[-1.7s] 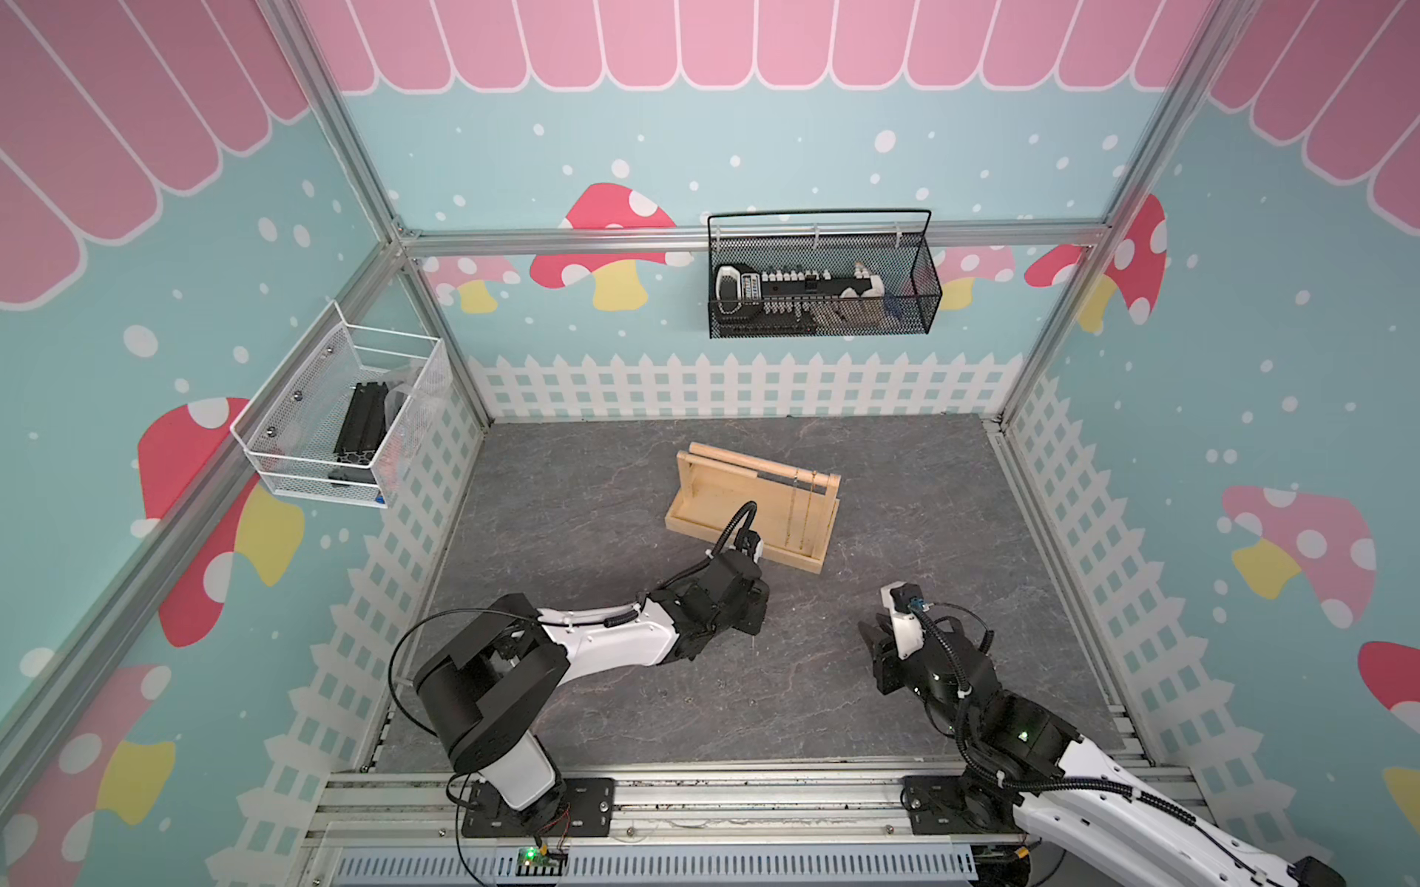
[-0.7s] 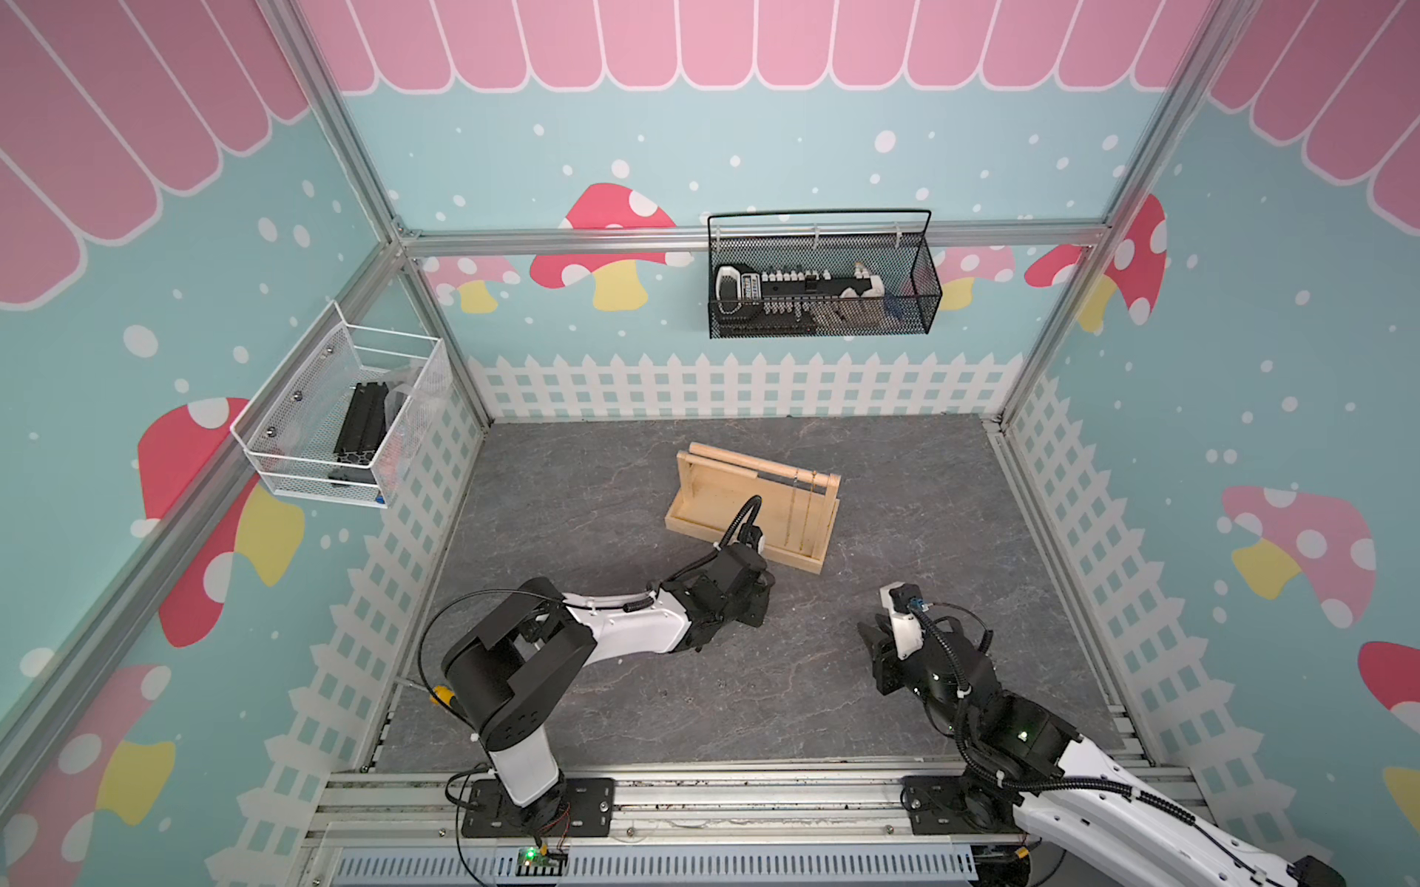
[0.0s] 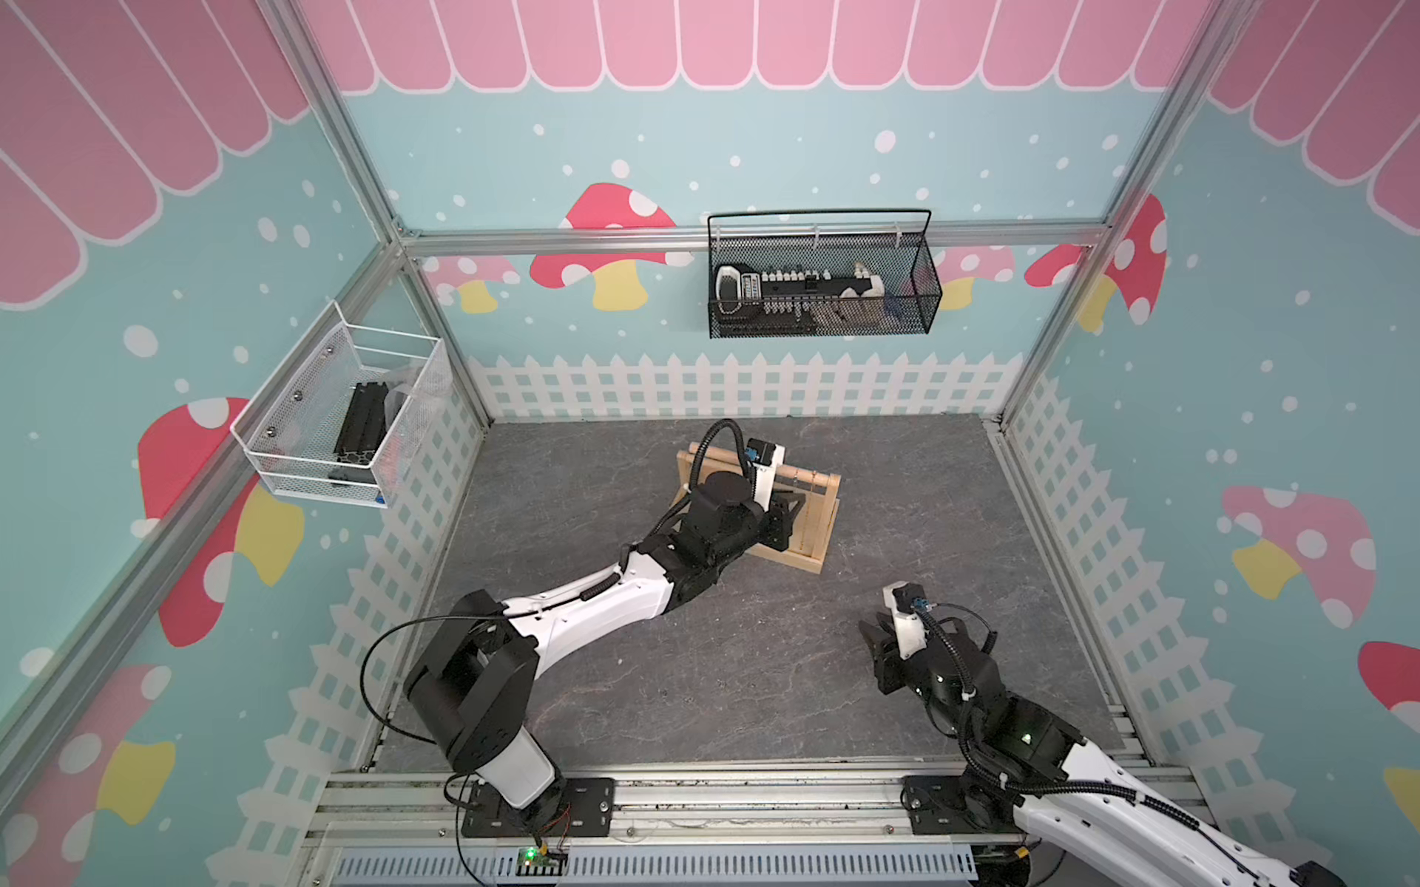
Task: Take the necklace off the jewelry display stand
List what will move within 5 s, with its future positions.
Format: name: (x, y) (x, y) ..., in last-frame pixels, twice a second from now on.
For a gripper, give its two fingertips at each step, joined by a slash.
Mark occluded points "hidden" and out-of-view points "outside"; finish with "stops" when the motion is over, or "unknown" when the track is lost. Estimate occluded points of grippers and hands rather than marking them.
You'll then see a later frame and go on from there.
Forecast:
robot's left gripper: (795, 495)/(805, 499) (794, 491)/(802, 494) (795, 486)/(803, 488) (788, 484)/(789, 484) (713, 439)/(714, 439) (678, 438)/(680, 438) (729, 484)/(731, 484) (800, 576)/(801, 577) (821, 631)/(822, 633) (825, 651)/(826, 653) (822, 665)/(823, 666)

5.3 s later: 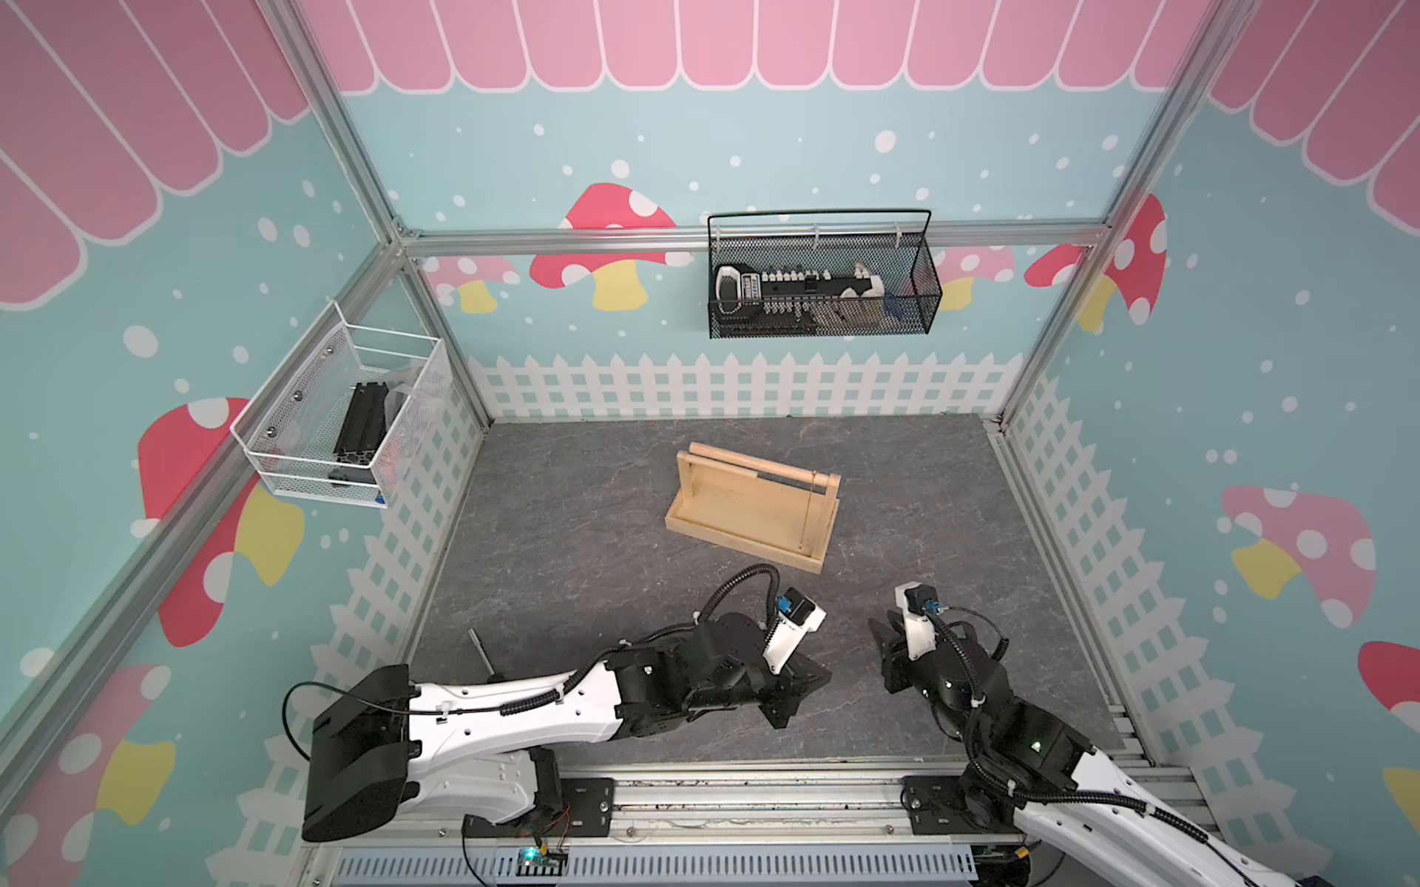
thin silver necklace: hidden (801, 703) (798, 694) (794, 680) (789, 668) stops
robot's left gripper: (828, 677)/(830, 679) (818, 678)/(819, 679) (785, 627)/(786, 628) (796, 624)/(798, 625) (798, 605)/(799, 606) (796, 595)/(797, 596) (792, 593)/(793, 594) (790, 586)/(799, 591) (794, 499)/(806, 502) (808, 483)/(820, 487) (814, 484)/(825, 488)

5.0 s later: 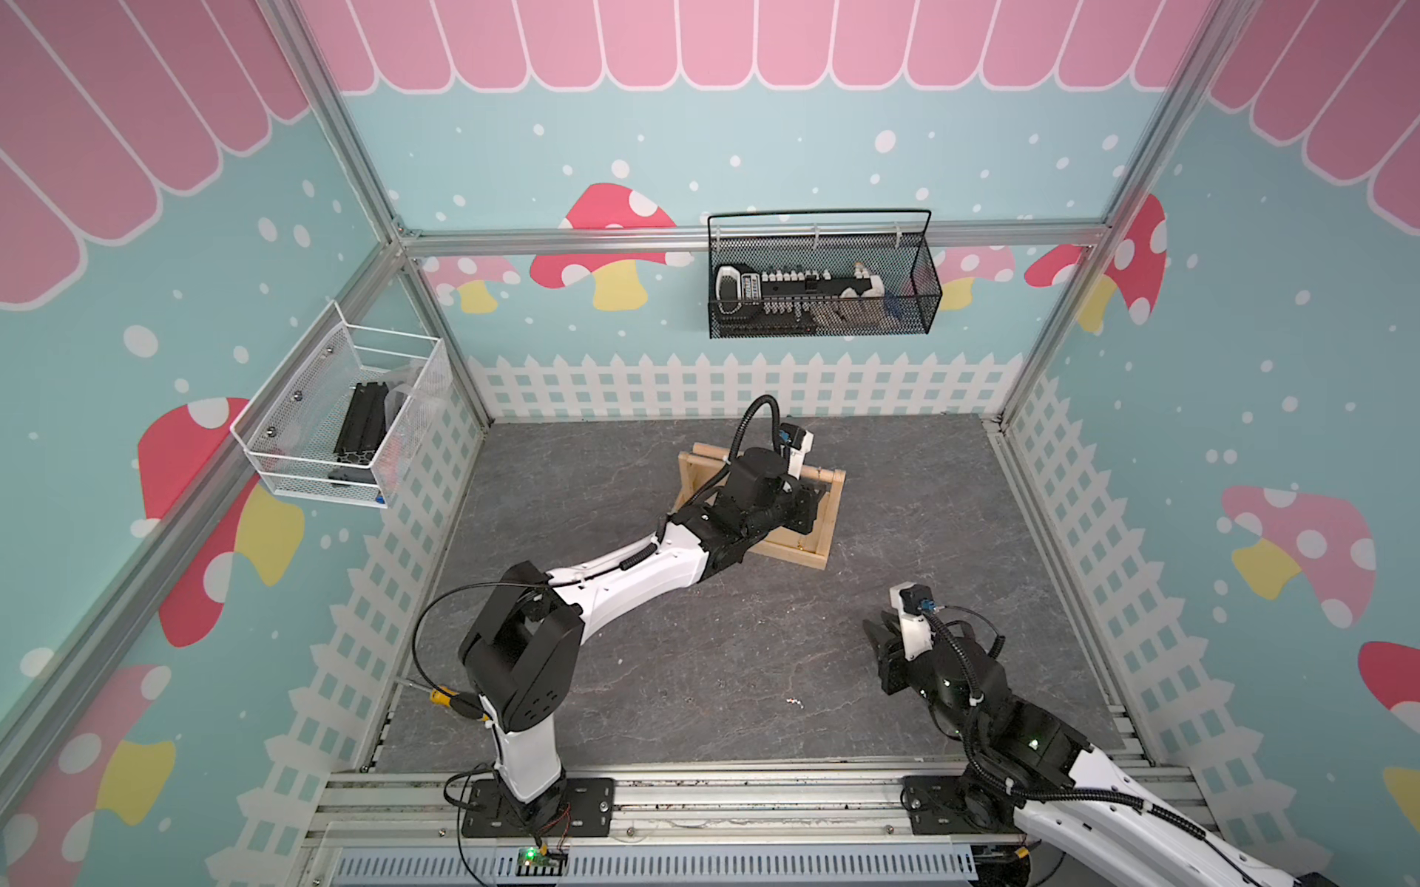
robot's left gripper: (814, 485)/(825, 488) (819, 485)/(821, 485) (766, 459)/(768, 460) (687, 444)/(688, 445) (663, 447)/(664, 447) (726, 505)/(728, 506) (822, 582)/(823, 582) (862, 623)/(863, 624) (872, 654)/(874, 656) (876, 690)/(877, 691) (864, 678)/(865, 679)
robot's right gripper: (864, 623)/(881, 617) (865, 623)/(881, 616) (865, 623)/(881, 616) (865, 623)/(881, 616) (866, 622)/(883, 616) (890, 616)/(906, 612) (921, 615)/(939, 615) stops

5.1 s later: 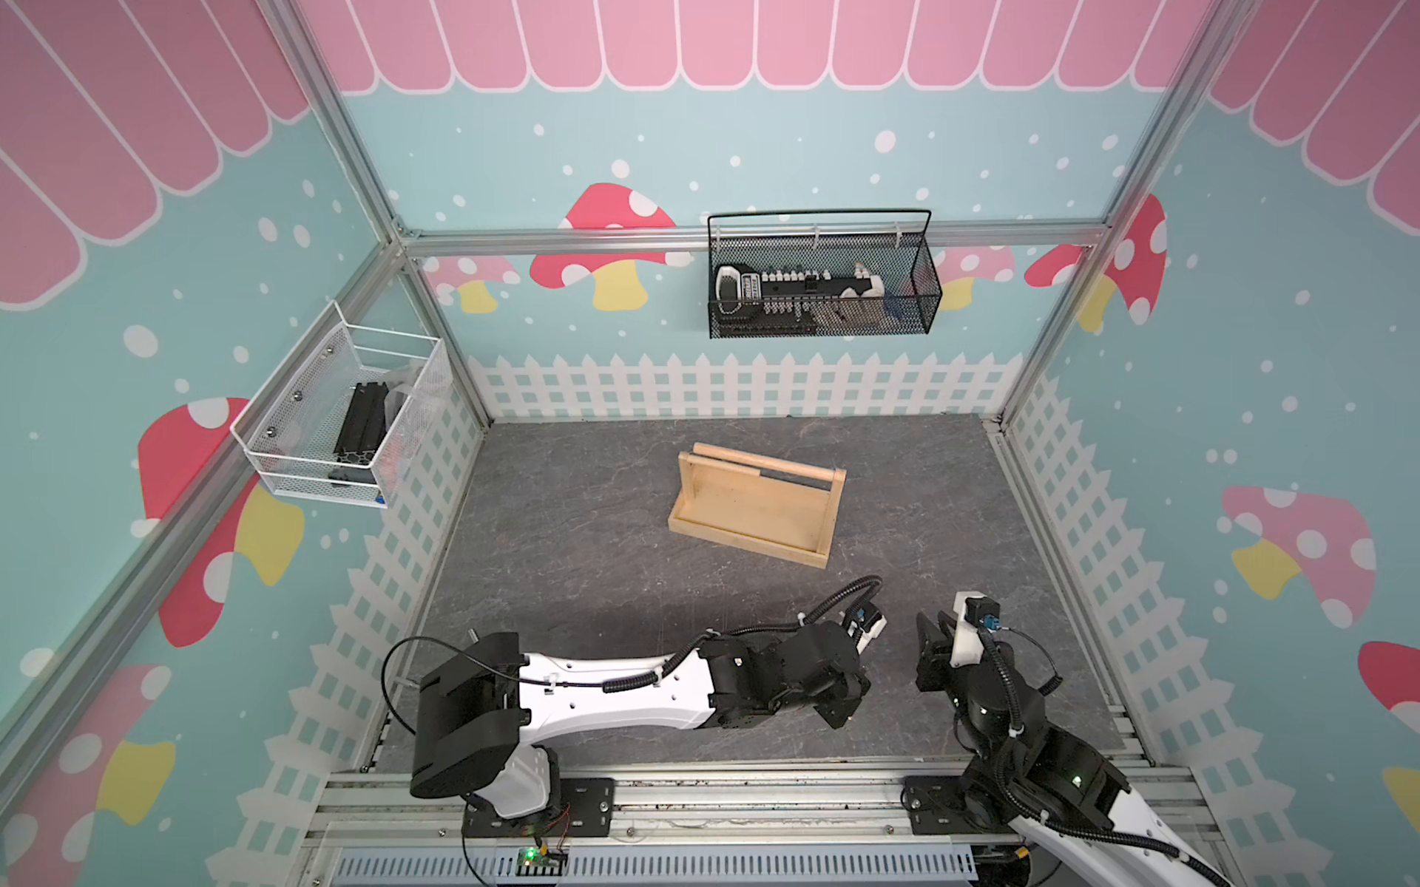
thin gold necklace: hidden (837, 690) (833, 675) (831, 668) stops
robot's left gripper: (862, 673)/(863, 674) (831, 631)/(833, 632) (825, 616)/(827, 617) (831, 611)/(832, 612) (829, 602)/(830, 603) (827, 598)/(832, 601) (824, 595)/(833, 600) (717, 544)/(754, 553) (688, 582)/(726, 590) (691, 608)/(726, 618) (693, 614)/(729, 623)
robot's right gripper: (919, 616)/(937, 616) (914, 617)/(933, 616) (912, 617)/(930, 616) (911, 617)/(929, 616) (909, 617)/(927, 616) (908, 617)/(926, 616) (908, 617)/(926, 616) (897, 618)/(922, 615) (890, 615)/(939, 611) (833, 625)/(873, 615) (806, 551)/(840, 550)

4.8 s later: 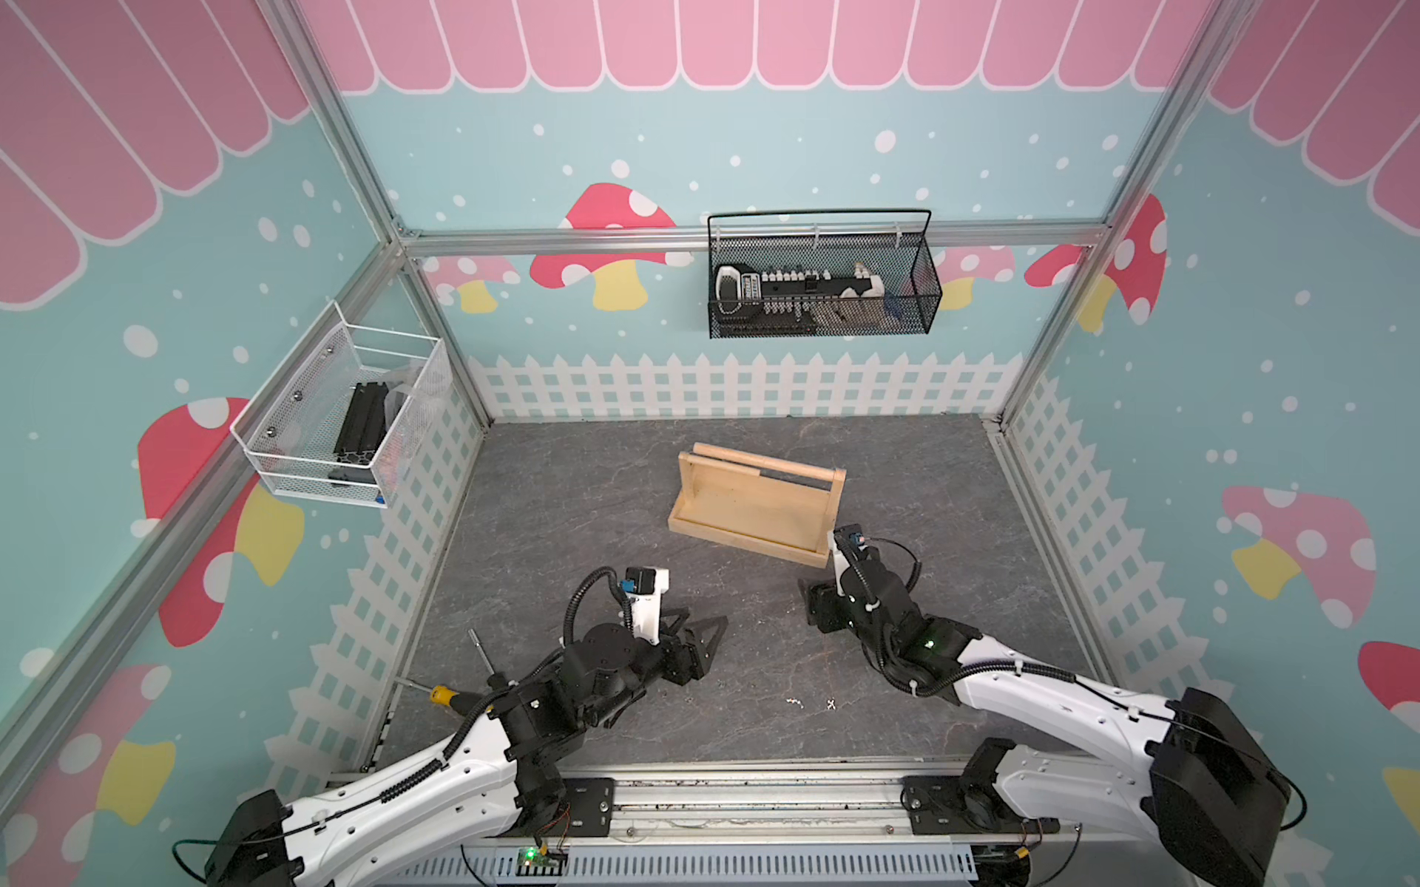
robot's left gripper: (690, 612)/(726, 622) (694, 615)/(731, 626) (699, 616)/(736, 627) (715, 615)/(751, 626) (707, 608)/(710, 609) (673, 637)/(688, 636) (638, 682)/(664, 678) stops
robot's right gripper: (801, 580)/(840, 572) (812, 516)/(844, 519) (812, 503)/(840, 506) (796, 605)/(819, 598) (801, 638)/(822, 628) (827, 601)/(851, 593) (830, 613)/(856, 604) stops

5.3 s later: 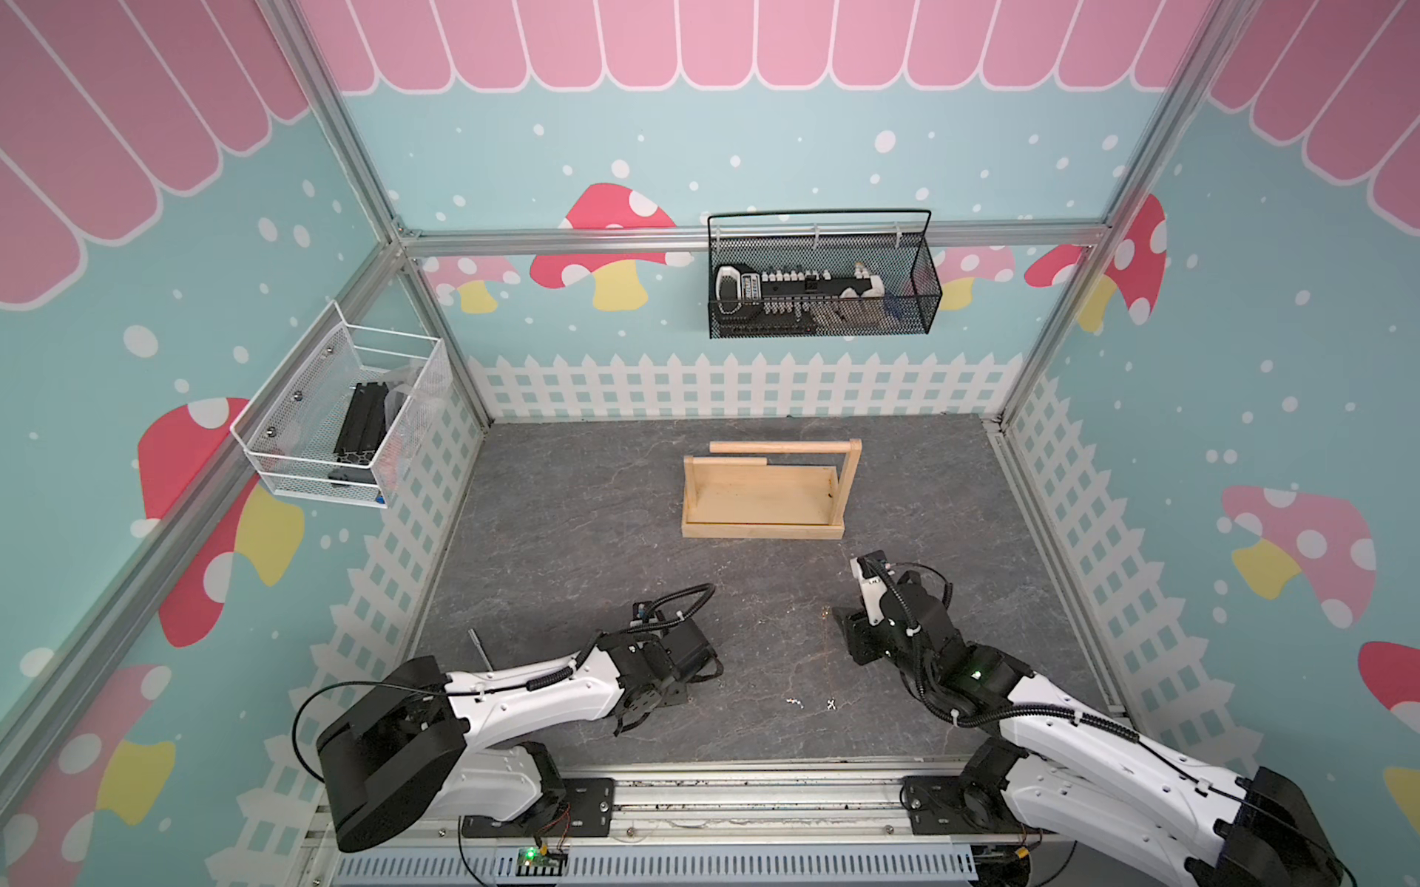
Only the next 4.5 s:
robot's left gripper: (644, 684)/(669, 680) (639, 687)/(665, 684) (635, 691)/(660, 687) (630, 696)/(656, 692) (662, 674)/(690, 673) (677, 677)/(704, 678) (677, 689)/(699, 689) (685, 698)/(702, 698) (686, 704)/(702, 704) (694, 686)/(727, 688)

